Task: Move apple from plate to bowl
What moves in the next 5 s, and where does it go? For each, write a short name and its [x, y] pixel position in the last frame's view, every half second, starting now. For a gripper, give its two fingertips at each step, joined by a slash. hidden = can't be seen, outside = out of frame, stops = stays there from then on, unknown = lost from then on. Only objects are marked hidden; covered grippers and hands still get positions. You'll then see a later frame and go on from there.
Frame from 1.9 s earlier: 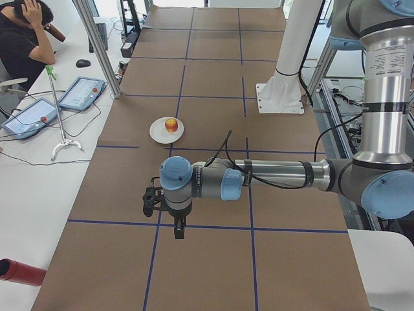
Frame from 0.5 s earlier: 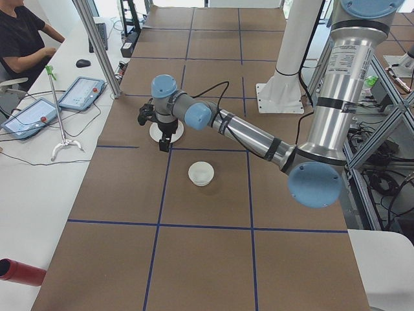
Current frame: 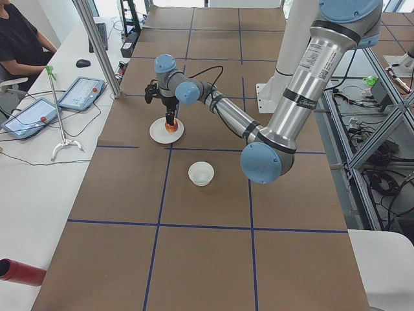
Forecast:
red-yellow apple: [171, 125] [171, 125] [171, 125] [171, 125] [171, 125] [169, 122] [169, 123] [182, 140] [194, 158] [199, 166] [200, 168]
black two-finger gripper: [169, 124]/[171, 118] [170, 124]/[171, 118] [171, 125]/[171, 118] [171, 127]/[172, 121] [172, 130]/[172, 123] [170, 128]/[171, 122] [170, 128]/[171, 122] [183, 147]/[184, 140] [197, 166]/[197, 158] [202, 174]/[202, 167] [202, 176]/[202, 169]

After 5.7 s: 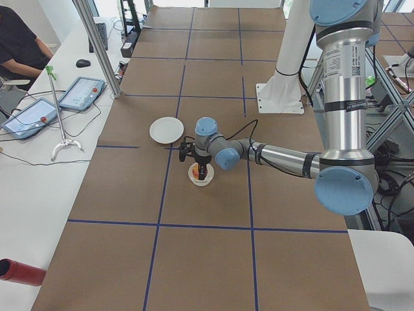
black two-finger gripper: [202, 179]/[202, 172] [202, 180]/[202, 171] [190, 177]/[191, 169] [176, 174]/[178, 166] [159, 189]/[161, 180] [173, 216]/[174, 206] [190, 237]/[191, 226] stops

